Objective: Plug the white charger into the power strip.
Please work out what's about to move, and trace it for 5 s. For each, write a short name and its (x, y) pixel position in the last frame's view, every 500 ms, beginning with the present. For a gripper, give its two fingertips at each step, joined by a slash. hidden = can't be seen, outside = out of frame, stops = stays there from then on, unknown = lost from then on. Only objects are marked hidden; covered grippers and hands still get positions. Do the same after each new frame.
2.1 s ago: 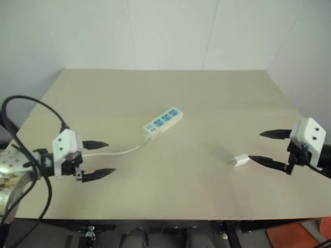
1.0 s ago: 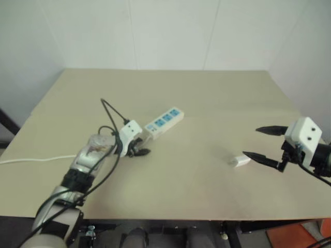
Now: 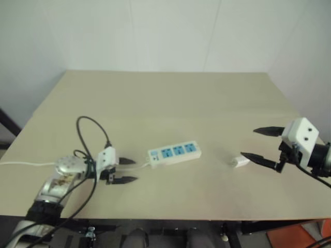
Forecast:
white power strip with blue sockets: (174, 154) (174, 154) (175, 154) (177, 156) (182, 167) stops
white charger: (241, 161) (241, 161) (241, 161) (243, 162) (243, 162) (243, 162) (243, 162) (242, 161) (244, 163) (242, 168) (237, 170)
left gripper: (137, 163)/(138, 178) (158, 149)/(161, 169) (161, 147)/(165, 166) (162, 149)/(166, 167) (165, 157)/(167, 176) (165, 157)/(168, 176) (165, 157)/(168, 176) (164, 158)/(168, 177) stops
right gripper: (253, 131)/(240, 152) (252, 129)/(239, 150) (251, 129)/(237, 150) (250, 128)/(237, 150) (246, 134)/(241, 157) (236, 147)/(247, 170) (232, 154)/(243, 174) (236, 157)/(240, 167) (237, 160)/(247, 164) (234, 167)/(248, 166) (224, 170)/(245, 170)

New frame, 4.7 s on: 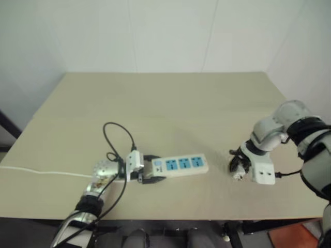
white charger: (238, 171) (236, 170) (236, 167) (237, 168) (237, 168) (236, 168) (235, 167) (234, 166) (228, 155) (207, 127) (185, 137)
right gripper: (230, 171)/(244, 169) (220, 170)/(245, 171) (224, 148)/(247, 150) (226, 143)/(246, 140) (230, 144)/(250, 139) (226, 152)/(247, 150) (221, 160)/(243, 161) (222, 163)/(240, 164) (220, 153)/(232, 153) (203, 120)/(203, 126) (181, 129)/(178, 139)

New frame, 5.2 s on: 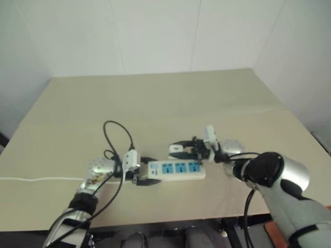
white charger: (176, 151) (173, 154) (171, 154) (170, 154) (170, 153) (171, 152) (171, 154) (170, 155) (172, 155) stops
right gripper: (171, 144)/(169, 154) (168, 148)/(165, 158) (167, 148)/(164, 158) (165, 147)/(163, 157) (165, 146)/(163, 155) (167, 145)/(164, 155) (166, 147)/(164, 156) (165, 147)/(163, 157) (167, 148)/(164, 157) stops

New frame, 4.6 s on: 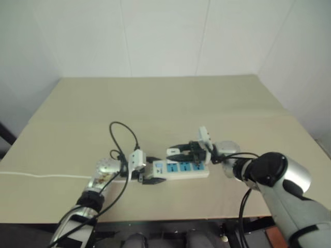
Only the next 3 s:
right gripper: (169, 148)/(166, 158) (169, 149)/(166, 159) (169, 151)/(167, 161) (168, 152)/(165, 162) (168, 153)/(165, 163) (177, 153)/(176, 168) (189, 151)/(190, 169)

